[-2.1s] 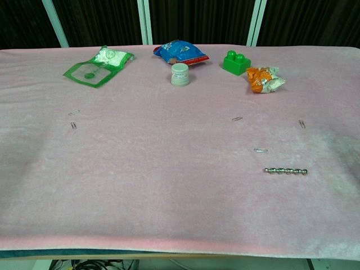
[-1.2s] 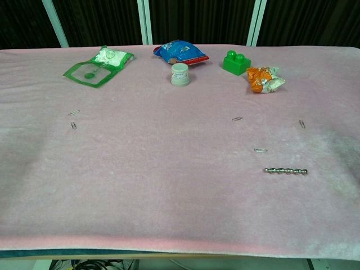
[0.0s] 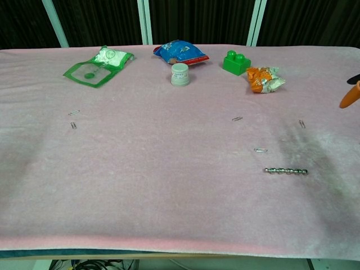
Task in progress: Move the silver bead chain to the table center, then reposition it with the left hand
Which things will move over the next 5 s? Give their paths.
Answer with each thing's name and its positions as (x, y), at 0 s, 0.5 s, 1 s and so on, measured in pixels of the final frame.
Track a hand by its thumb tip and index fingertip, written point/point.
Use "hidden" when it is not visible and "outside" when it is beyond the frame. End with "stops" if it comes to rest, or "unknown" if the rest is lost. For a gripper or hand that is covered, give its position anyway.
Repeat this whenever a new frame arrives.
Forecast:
silver bead chain: (286, 171) (286, 171) (286, 171) (286, 171) (286, 171) (286, 171) (286, 171) (286, 171) (287, 171) (287, 165) (274, 141)
right robot hand: (359, 138)/(341, 106) (295, 156)/(286, 134) (277, 162)/(272, 145) (268, 170)/(265, 156) (266, 172)/(265, 162) (266, 174)/(266, 165) (266, 174)/(267, 167) (267, 173)/(268, 167) (268, 173)/(270, 167) (269, 166)/(270, 160) (257, 139)/(258, 133)

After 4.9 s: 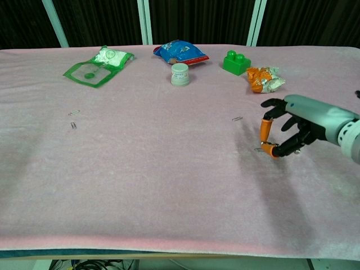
silver bead chain: (280, 147) (251, 121) (226, 111) (228, 117) (238, 132) (245, 135) (245, 117) (236, 96) (228, 103) (227, 104) (241, 91)
metal paper clip: (260, 150) (260, 150) (260, 150) (260, 150) (261, 150) (262, 147) (261, 127) (252, 106) (242, 112) (241, 113) (256, 101)
metal paper clip: (237, 119) (237, 119) (237, 119) (237, 119) (237, 119) (237, 119) (237, 119) (237, 119) (237, 119) (237, 117) (252, 104)
right robot hand: (263, 146)/(263, 141) (235, 114)/(237, 109) (215, 100)/(218, 96) (218, 106)/(221, 101) (230, 121)/(232, 117) (236, 126)/(238, 121) (235, 107)/(238, 103) (226, 85)/(229, 80) (218, 91)/(221, 87) (217, 93)/(220, 89) (232, 81)/(235, 76)

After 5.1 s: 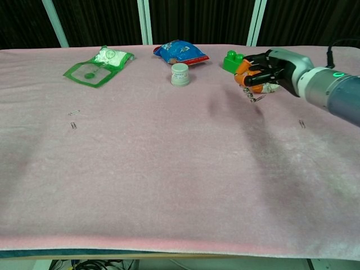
silver bead chain: (245, 88) (289, 96) (296, 104) (293, 109) (283, 107) (257, 109) (217, 117) (187, 127) (166, 132) (157, 136) (156, 140)
metal paper clip: (260, 98) (305, 106) (311, 114) (308, 118) (299, 114) (275, 110) (237, 115) (206, 126) (186, 131) (176, 135) (175, 136)
metal paper clip: (255, 101) (299, 109) (306, 117) (303, 122) (294, 119) (271, 116) (235, 121) (205, 131) (185, 135) (176, 138) (175, 140)
metal paper clip: (302, 124) (302, 124) (302, 124) (300, 121) (290, 117) (267, 115) (230, 121) (200, 131) (181, 135) (171, 139) (171, 140)
right robot hand: (236, 78)/(238, 73) (281, 86)/(284, 81) (288, 94)/(291, 90) (285, 99)/(288, 95) (274, 98)/(276, 94) (243, 104)/(245, 99) (201, 115)/(202, 111) (170, 125)/(171, 120) (149, 130)/(151, 125) (139, 136)/(141, 131) (138, 126)/(140, 106)

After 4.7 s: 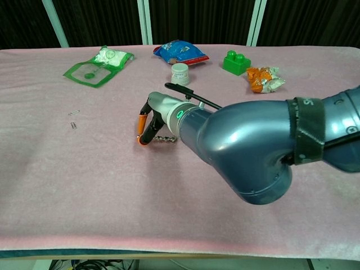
right robot hand: (139, 139)/(140, 134) (137, 120)/(140, 92) (253, 50)/(257, 20) outside outside outside outside outside outside outside outside
left robot hand: outside outside outside outside (0, 107)/(3, 59) (22, 142)/(48, 99) (92, 126)/(107, 101) (116, 131)/(126, 112) (130, 139)/(137, 124) (135, 145)/(140, 131) (137, 146)/(139, 136)

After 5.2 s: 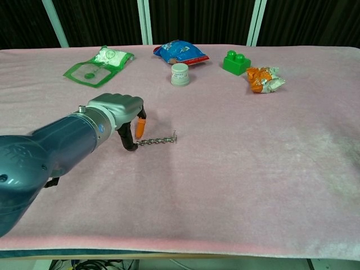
silver bead chain: (156, 141) (156, 142) (155, 143) (154, 143) (154, 141) (152, 130) (131, 104) (97, 90) (74, 89) (66, 103) (62, 112)
metal paper clip: (175, 136) (175, 136) (174, 139) (173, 140) (171, 136) (171, 129) (149, 109) (113, 99) (88, 101) (78, 114) (73, 123)
metal paper clip: (175, 140) (176, 140) (176, 142) (174, 144) (171, 144) (170, 135) (146, 114) (109, 102) (84, 103) (75, 117) (71, 125)
metal paper clip: (171, 140) (171, 141) (170, 143) (169, 144) (168, 143) (167, 134) (144, 112) (108, 100) (83, 101) (74, 114) (70, 123)
left robot hand: (136, 147)/(138, 138) (140, 147)/(141, 140) (140, 147)/(140, 141) (139, 145)/(139, 140) (139, 143)/(140, 138) (136, 131)/(138, 125) (114, 99)/(117, 94) (81, 81)/(86, 76) (61, 78)/(66, 74) (55, 92)/(60, 87) (52, 100)/(57, 96)

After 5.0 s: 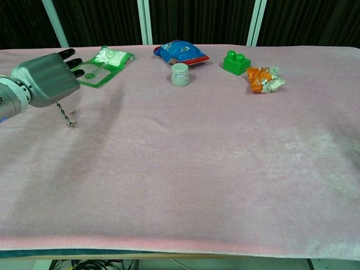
silver bead chain: (62, 112) (65, 113) (55, 93) (53, 88) (57, 95) (60, 101) (62, 99) (61, 94) (61, 88) (83, 90) (96, 100)
metal paper clip: (73, 124) (75, 124) (66, 104) (65, 99) (69, 106) (71, 113) (74, 111) (73, 105) (74, 101) (99, 101) (115, 103)
metal paper clip: (71, 125) (74, 127) (65, 105) (63, 101) (66, 107) (69, 114) (72, 112) (70, 107) (70, 102) (95, 104) (112, 108)
metal paper clip: (70, 123) (71, 124) (62, 103) (61, 98) (64, 105) (67, 112) (70, 111) (69, 104) (69, 100) (94, 101) (111, 106)
metal paper clip: (73, 125) (75, 125) (65, 105) (64, 100) (67, 107) (70, 114) (73, 112) (71, 106) (72, 101) (97, 103) (114, 107)
metal paper clip: (74, 113) (74, 113) (74, 113) (74, 113) (74, 113) (74, 112) (77, 111) (75, 108) (76, 104) (102, 105) (120, 109)
left robot hand: (52, 100)/(57, 96) (54, 101)/(58, 97) (43, 82)/(48, 78) (42, 77)/(47, 73) (47, 84)/(51, 80) (50, 90)/(55, 86) (53, 89)/(57, 85) (52, 84)/(56, 80) (51, 78)/(56, 74) (69, 81)/(74, 77) (79, 96)/(82, 90)

